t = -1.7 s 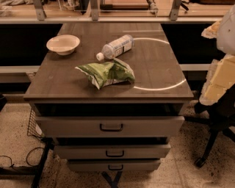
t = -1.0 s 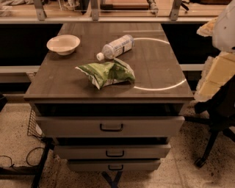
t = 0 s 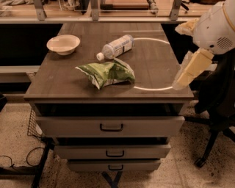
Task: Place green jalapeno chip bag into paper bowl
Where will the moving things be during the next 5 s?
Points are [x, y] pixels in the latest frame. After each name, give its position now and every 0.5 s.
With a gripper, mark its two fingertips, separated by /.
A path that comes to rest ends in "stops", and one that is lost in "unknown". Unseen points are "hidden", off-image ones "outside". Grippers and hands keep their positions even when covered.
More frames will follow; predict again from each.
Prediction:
green jalapeno chip bag: [106, 73] [106, 73] [106, 73] [106, 73] [106, 73] [106, 73] [106, 73] [104, 75] [101, 76] stops
robot gripper: [176, 87]/[177, 29] [171, 87]/[173, 30] [167, 87]/[169, 30] [154, 81]/[157, 29] [137, 75]/[139, 29] [130, 78]/[130, 38] [129, 84]/[127, 49] [122, 85]/[120, 61] [117, 82]/[116, 66] [116, 81]/[114, 67] [115, 80]/[113, 68]

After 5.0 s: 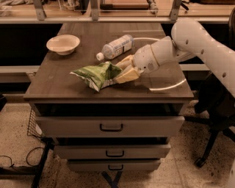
green jalapeno chip bag: [100, 75] [99, 60] [98, 45] [92, 37] [84, 33] [77, 24] [70, 22] [64, 22] [61, 23] [59, 24] [58, 27]
robot gripper: [115, 80]/[113, 68] [113, 64]/[113, 53] [112, 49]/[112, 38] [105, 40]/[106, 31] [95, 36]/[96, 29] [87, 28]/[88, 21] [80, 25]/[81, 19] [74, 25]/[75, 19] [70, 26]/[72, 19] [69, 27]/[70, 20] [68, 29]/[69, 22]

